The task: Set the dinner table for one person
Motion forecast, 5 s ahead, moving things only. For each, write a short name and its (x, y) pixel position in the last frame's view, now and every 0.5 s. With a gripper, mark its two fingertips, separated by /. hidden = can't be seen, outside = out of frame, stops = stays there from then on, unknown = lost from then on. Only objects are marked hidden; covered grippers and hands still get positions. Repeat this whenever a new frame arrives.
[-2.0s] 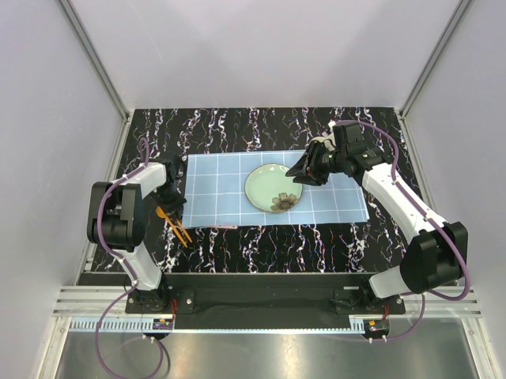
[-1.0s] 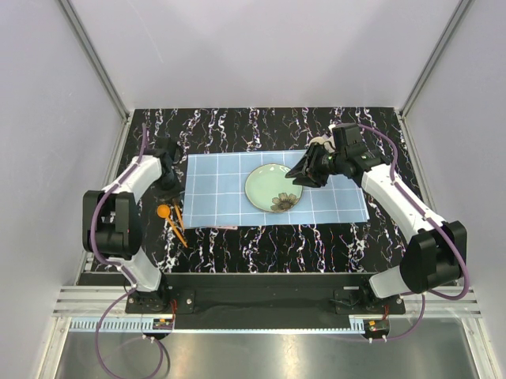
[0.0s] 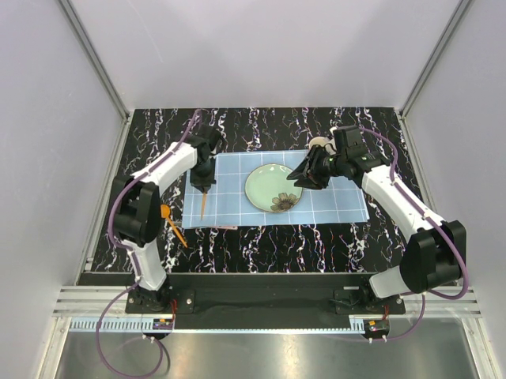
orange plastic fork: (204, 197) (216, 196) (225, 195) stops
robot's left gripper: (205, 191)/(205, 191) (218, 192)/(218, 192) (226, 193)/(226, 193) (226, 193)/(226, 193) (222, 194)/(230, 194) (219, 193)/(228, 193) (178, 184)/(189, 180) (186, 224)/(196, 219) (193, 226)/(204, 223) (198, 222)/(209, 219) (202, 224)/(212, 222)
robot's right gripper: (289, 177)/(294, 183) (294, 178)/(299, 184) (297, 179)/(302, 185) (298, 178)/(303, 184) (298, 178)/(303, 184) (298, 178)/(303, 184) (297, 179)/(302, 185) (296, 180)/(301, 186) (296, 183)/(301, 189) stops

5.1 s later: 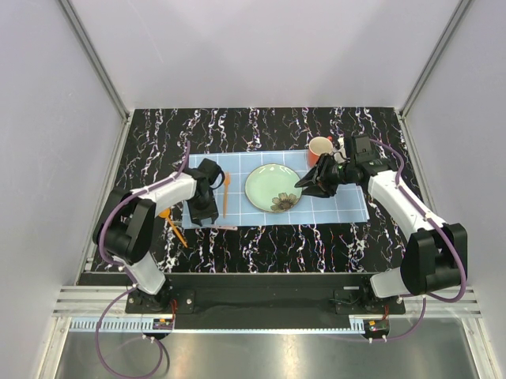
robot's left gripper: (203, 225)/(212, 222) (204, 226)/(213, 224) (198, 236)/(209, 234) (200, 233)/(211, 231) (207, 225)/(217, 223) (210, 228)/(220, 227) (210, 230)/(221, 228) (212, 227)/(222, 226) (212, 232)/(223, 232) (213, 228)/(224, 227) (211, 228)/(222, 227)

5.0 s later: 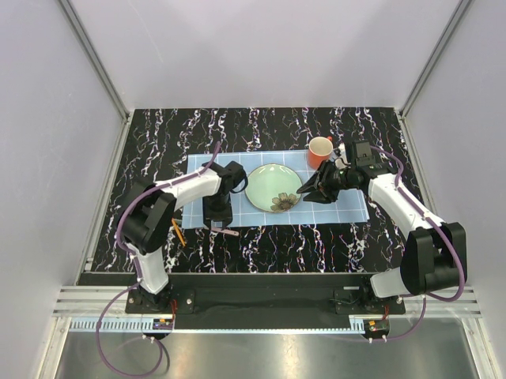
orange plastic fork: hidden hidden hidden (225, 195) (225, 195) (225, 195) (225, 195) (225, 195) (227, 194) (237, 186) (237, 186)
pink-handled knife: (212, 228) (212, 228) (211, 229) (209, 233) (207, 236) (201, 239) (200, 241) (200, 240) (207, 229) (210, 208) (199, 207)
robot's left gripper: (211, 228)/(222, 227) (210, 227)/(221, 227) (210, 224)/(221, 223) (204, 232)/(215, 231) (201, 235)/(210, 235) (196, 240)/(206, 240) (199, 243)/(203, 243) (198, 246)/(198, 246) (207, 232)/(207, 232) (210, 211)/(210, 211) (198, 209)/(198, 209)

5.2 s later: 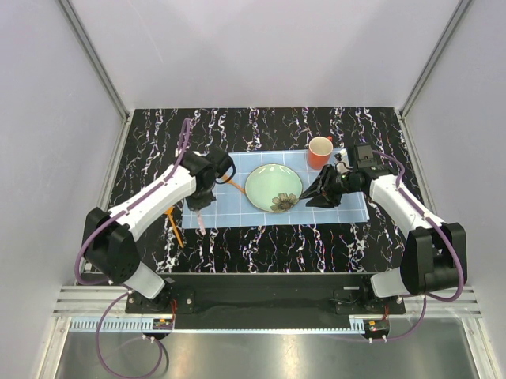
pink-handled knife: (196, 206) (211, 189) (231, 171) (244, 159) (251, 155) (252, 155) (260, 157) (272, 160) (297, 185) (314, 208) (320, 213)
robot's left gripper: (196, 208)/(197, 208) (212, 192)/(212, 192) (230, 171)/(230, 171) (247, 161)/(248, 161) (253, 157)/(253, 157) (253, 160)/(253, 160) (250, 163)/(252, 162) (218, 167)/(228, 164) (203, 174)/(213, 172) (201, 177)/(211, 175) (199, 184)/(209, 182)
robot's right gripper: (301, 197)/(306, 203) (296, 185)/(304, 193) (267, 183)/(277, 189) (258, 169)/(268, 175) (248, 176)/(258, 181) (248, 175)/(254, 179) (249, 177)/(249, 177) (269, 183)/(269, 183) (293, 209)/(293, 209) (312, 235)/(312, 235) (324, 240)/(324, 240)

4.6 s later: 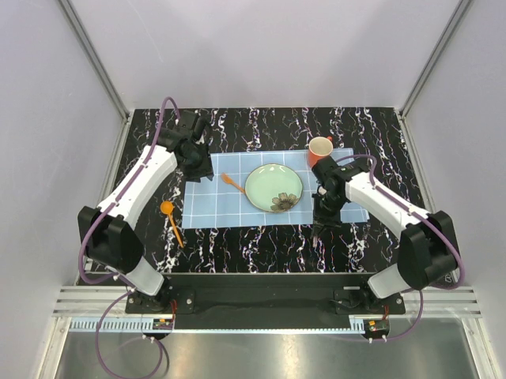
pink-handled knife: (319, 213) (321, 213) (321, 208) (320, 202) (322, 194) (325, 192) (334, 198) (335, 198) (339, 198) stops
robot's right gripper: (315, 237)/(315, 237) (325, 236)/(325, 236) (324, 228)/(324, 228) (323, 223)/(323, 223) (324, 216)/(324, 216) (329, 214)/(329, 214) (334, 215)/(337, 215) (335, 217)/(340, 216) (338, 212)/(343, 212) (341, 194)/(346, 195) (347, 195)/(351, 196)

